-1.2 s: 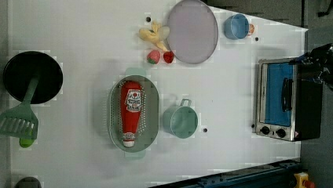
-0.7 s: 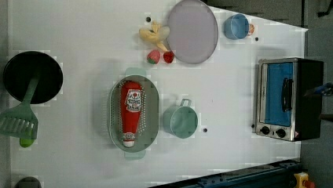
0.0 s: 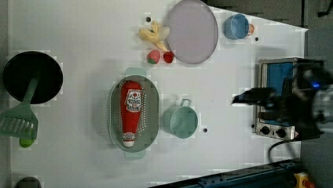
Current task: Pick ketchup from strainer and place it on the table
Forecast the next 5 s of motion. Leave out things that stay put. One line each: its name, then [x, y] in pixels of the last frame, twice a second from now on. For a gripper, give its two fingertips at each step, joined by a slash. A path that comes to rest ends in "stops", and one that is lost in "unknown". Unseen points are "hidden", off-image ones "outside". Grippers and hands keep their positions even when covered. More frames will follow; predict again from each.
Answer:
red ketchup bottle: [131, 112] [131, 112] [131, 112] [131, 111] [131, 110] [131, 110] [135, 110] [152, 107] [190, 88] [242, 63] [262, 63]
black robot gripper: [232, 102]/[235, 99] [188, 112]/[191, 109] [139, 130]/[143, 127] [133, 124]/[138, 122] [126, 117]/[132, 116] [120, 111]/[127, 111] [124, 111]/[131, 111] [140, 106]/[147, 106] [176, 87]/[183, 86] [230, 63]/[236, 61] [251, 63]/[257, 61]

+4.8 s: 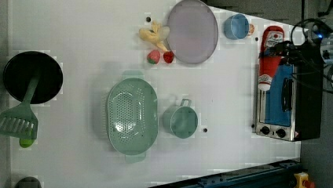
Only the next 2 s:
red ketchup bottle: [270, 56] [250, 75] [227, 89] [214, 92] [214, 93]
black robot gripper: [259, 55]/[265, 53] [240, 74]/[245, 73] [218, 90]/[224, 88] [211, 88]/[217, 87] [217, 83]/[225, 82]

